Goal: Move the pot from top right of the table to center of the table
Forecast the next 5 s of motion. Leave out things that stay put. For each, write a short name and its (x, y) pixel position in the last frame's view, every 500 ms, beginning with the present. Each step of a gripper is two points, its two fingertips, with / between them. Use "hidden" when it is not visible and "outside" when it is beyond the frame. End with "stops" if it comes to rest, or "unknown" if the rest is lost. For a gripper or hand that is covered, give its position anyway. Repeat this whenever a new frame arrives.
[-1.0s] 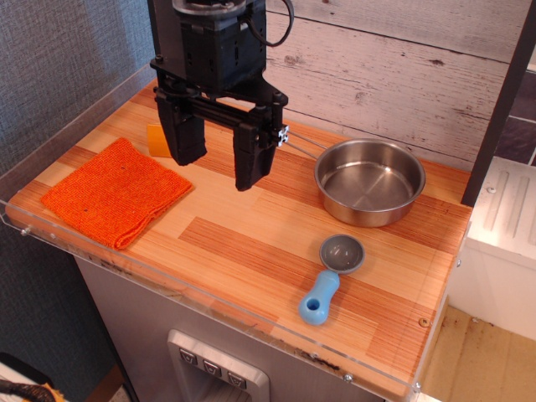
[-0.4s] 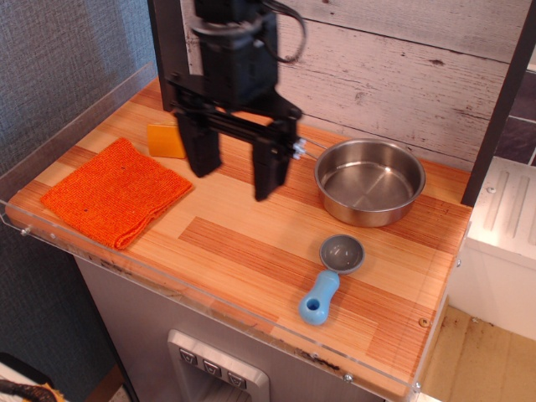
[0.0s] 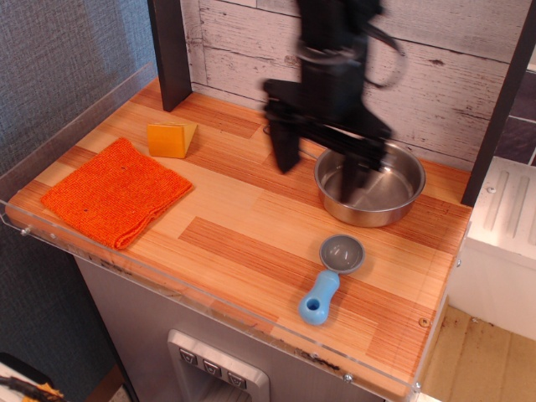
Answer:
silver pot with wire handle: (368, 181) (368, 181) (368, 181) (372, 182) (374, 183) (356, 130) (271, 154) (240, 225) (209, 234) stops
black robot gripper: (288, 168)/(348, 199) (350, 161)/(405, 189) (379, 184)/(436, 208) (395, 205)/(426, 219) (405, 215)/(420, 223) (399, 155)/(415, 162) (321, 186)/(338, 193) (278, 260)/(294, 268) (243, 265)/(258, 273) (235, 259)/(270, 278) (224, 218)/(281, 248)

